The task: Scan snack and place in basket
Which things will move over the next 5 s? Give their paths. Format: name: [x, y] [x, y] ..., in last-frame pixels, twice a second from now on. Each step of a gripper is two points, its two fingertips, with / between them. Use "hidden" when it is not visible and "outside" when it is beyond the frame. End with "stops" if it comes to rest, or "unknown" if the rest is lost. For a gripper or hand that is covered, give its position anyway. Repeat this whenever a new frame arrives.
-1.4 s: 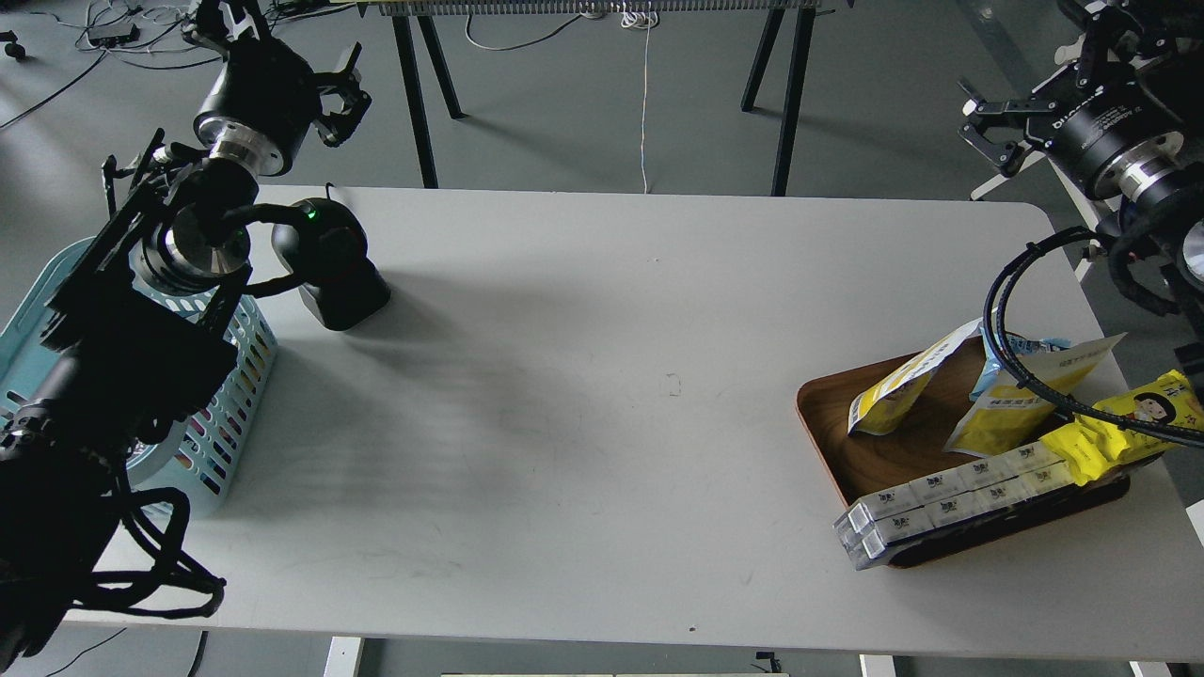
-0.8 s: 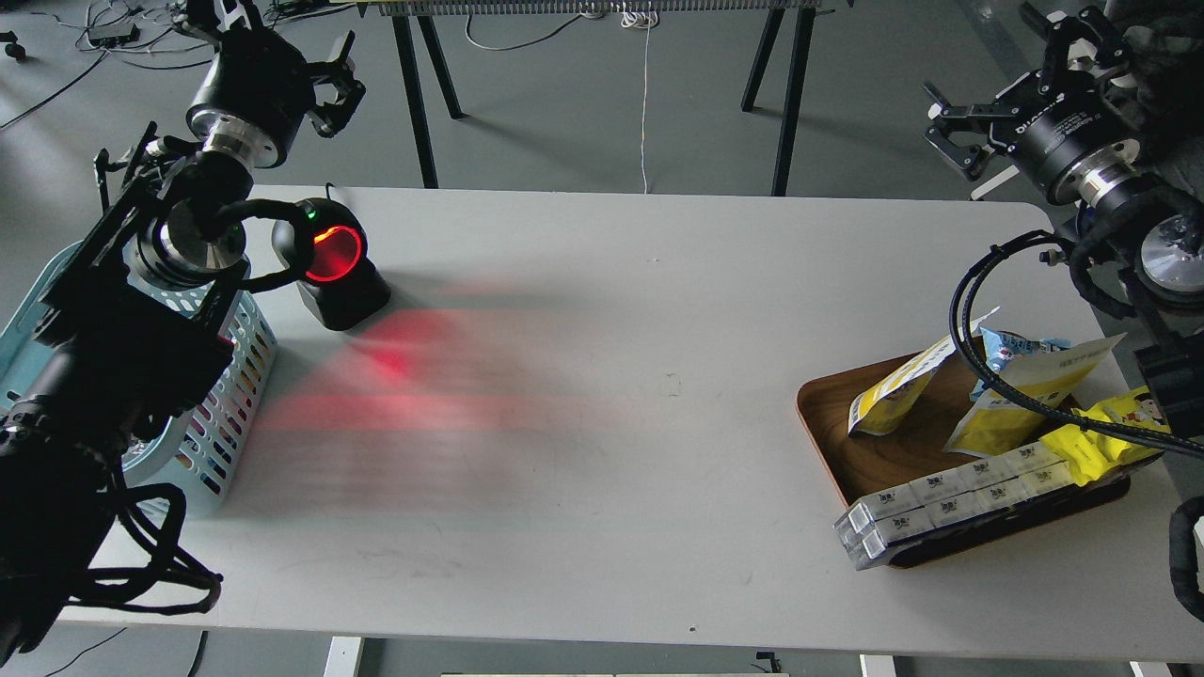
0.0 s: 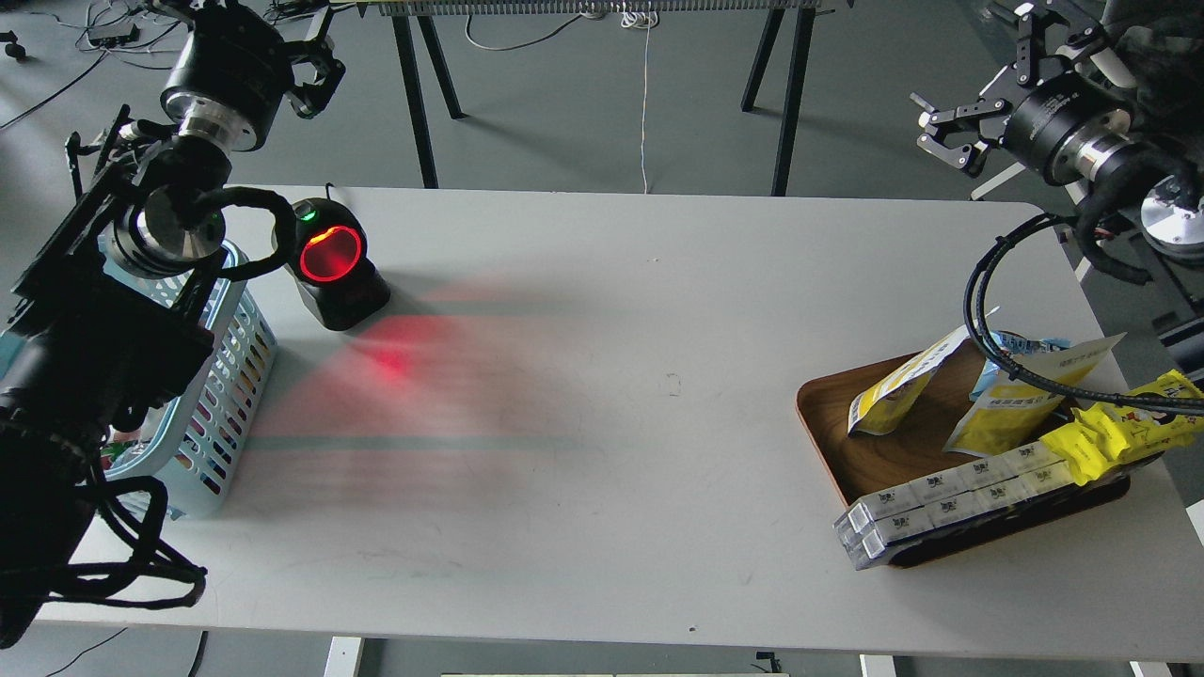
yellow and white snack pouch: [914, 378] [914, 378] [914, 378] [914, 378] [914, 378] [914, 378] [910, 379] [907, 381] [909, 383] [915, 376] [827, 361]
robot's left gripper: outside/[343, 30] outside/[332, 7] outside/[322, 3] outside/[325, 13] outside/[327, 17] outside/[331, 16] outside/[329, 16] outside/[322, 15] stops
robot's right gripper: [990, 12]/[917, 95] outside outside/[1007, 46] [1029, 175]/[1087, 259] [939, 263]/[986, 343] [917, 286]/[953, 348] [913, 329]/[931, 357] [907, 341]/[914, 353] [929, 360]/[930, 361] [939, 352]/[939, 352] [904, 230]/[904, 230]

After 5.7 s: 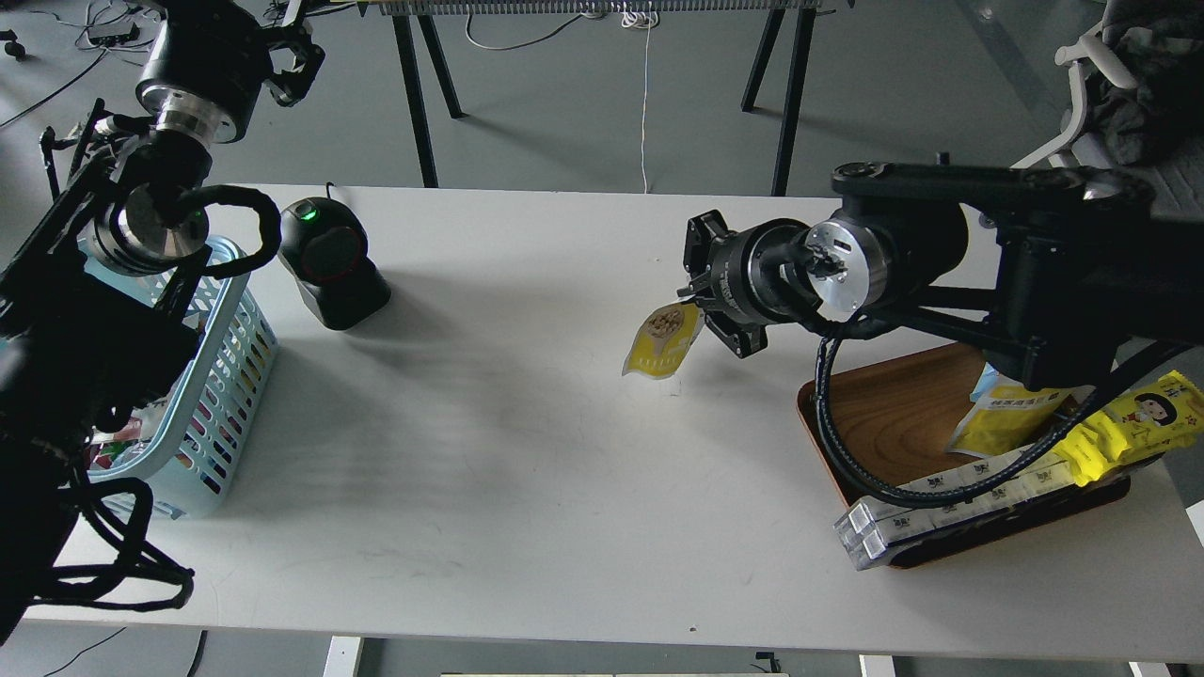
yellow and white snack pouch: [670, 337] [636, 374] [621, 351] [625, 344] [628, 344] [628, 344] [628, 344] [628, 344] [628, 344] [628, 344] [632, 301]
robot's left gripper: outside/[318, 11] outside/[321, 11] outside/[320, 13] outside/[318, 13] outside/[287, 4] outside [315, 19]/[240, 12] [561, 239]/[506, 154] [647, 313]/[601, 235] [640, 318]/[611, 276] [622, 306]/[622, 306]
robot's right gripper: [692, 288]/[692, 290] [631, 318]/[633, 323] [618, 295]/[625, 313] [613, 216]/[641, 296] [699, 70]/[702, 176] outside/[875, 63] outside/[943, 86] [1096, 12]/[1003, 87] [1099, 34]/[1006, 105] [1086, 28]/[995, 99] [1097, 21]/[1002, 92]

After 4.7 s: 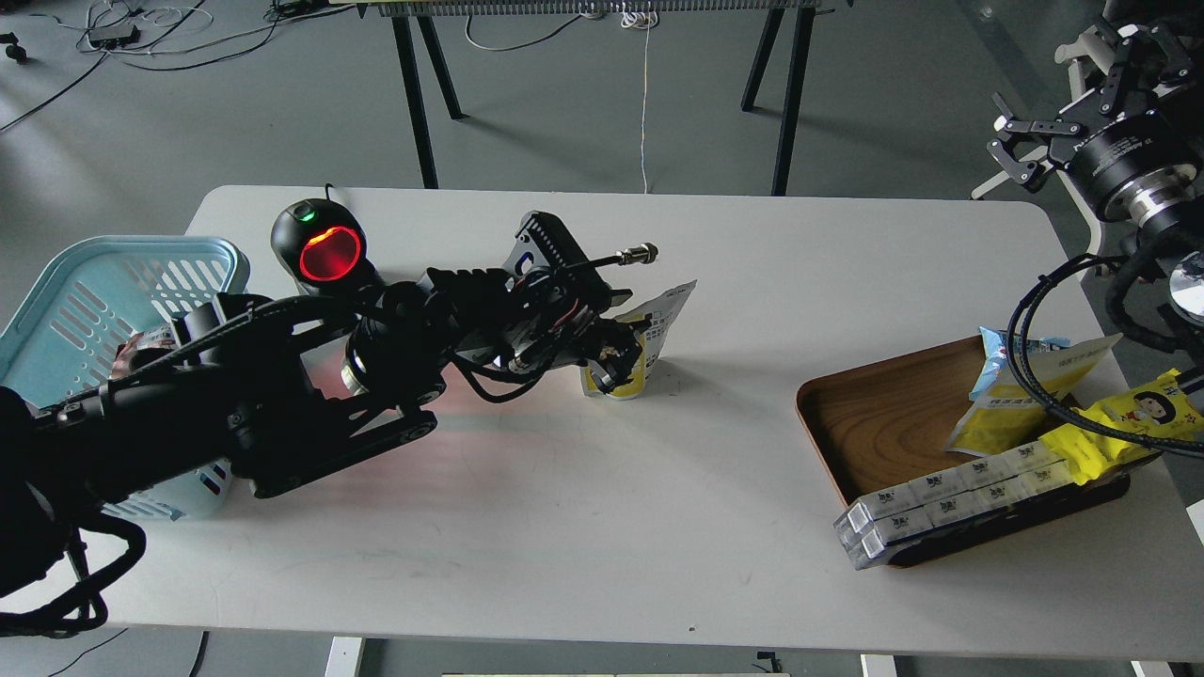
yellow and white snack pouch: [628, 344] [635, 259] [641, 161] [525, 81] [421, 79] [376, 141] [363, 209] [393, 245] [414, 266] [416, 278] [439, 263]
robot's left gripper: [630, 311]/[624, 301] [622, 305]/[622, 305] [611, 120]/[611, 120] outside outside [320, 87]/[320, 87] [323, 177]/[323, 177] [344, 207]/[344, 207] [374, 232]/[374, 232] [361, 243]/[361, 243] [396, 225]/[396, 225]

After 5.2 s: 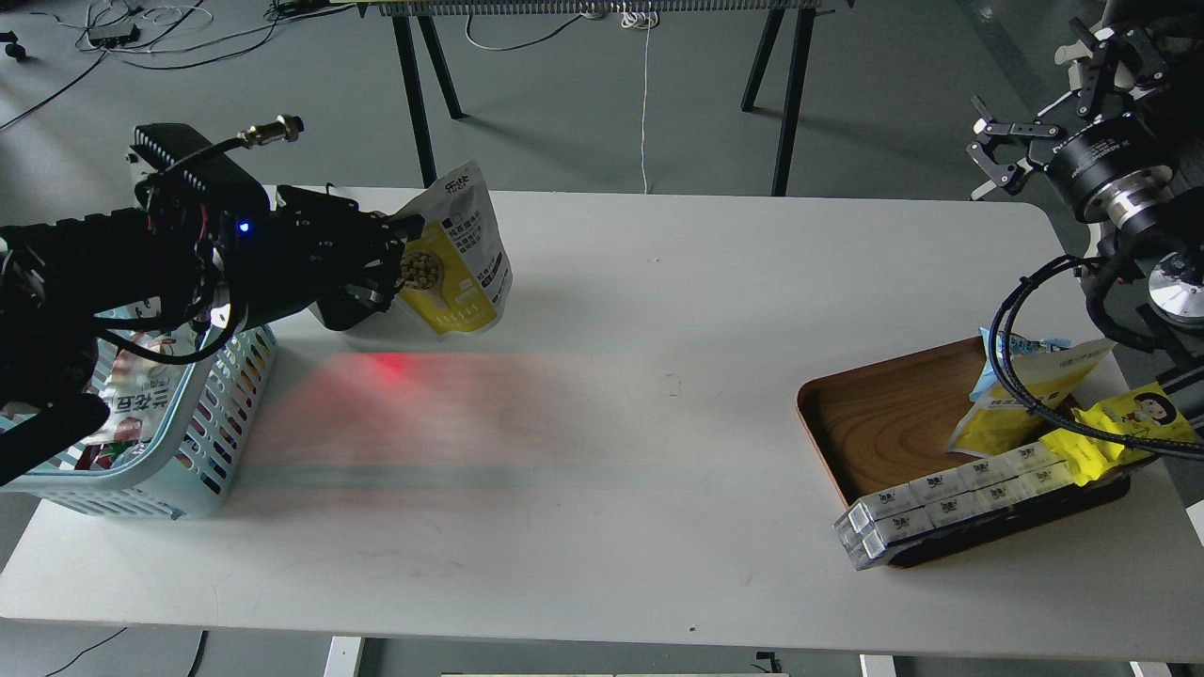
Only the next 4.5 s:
yellow and white snack pouch: [451, 254] [434, 246] [402, 267] [391, 261] [385, 201] [247, 163] [71, 219] [77, 352] [72, 410] [64, 414]
robot's left gripper: [401, 220]/[401, 220] [390, 210]/[390, 210] [356, 228]/[356, 228] [349, 222]/[349, 222] [350, 182]/[350, 182] [132, 37]/[132, 37] outside [14, 309]/[14, 309] [35, 361]/outside [49, 124]/outside
robot's right gripper: [1069, 28]/[979, 99] [1068, 28]/[977, 98] [1064, 29]/[975, 100] [1064, 33]/[974, 103] [1064, 33]/[974, 103] [1054, 30]/[965, 100] [1042, 32]/[954, 102] [1039, 35]/[952, 105] [1039, 33]/[953, 103] [1042, 18]/[954, 90]

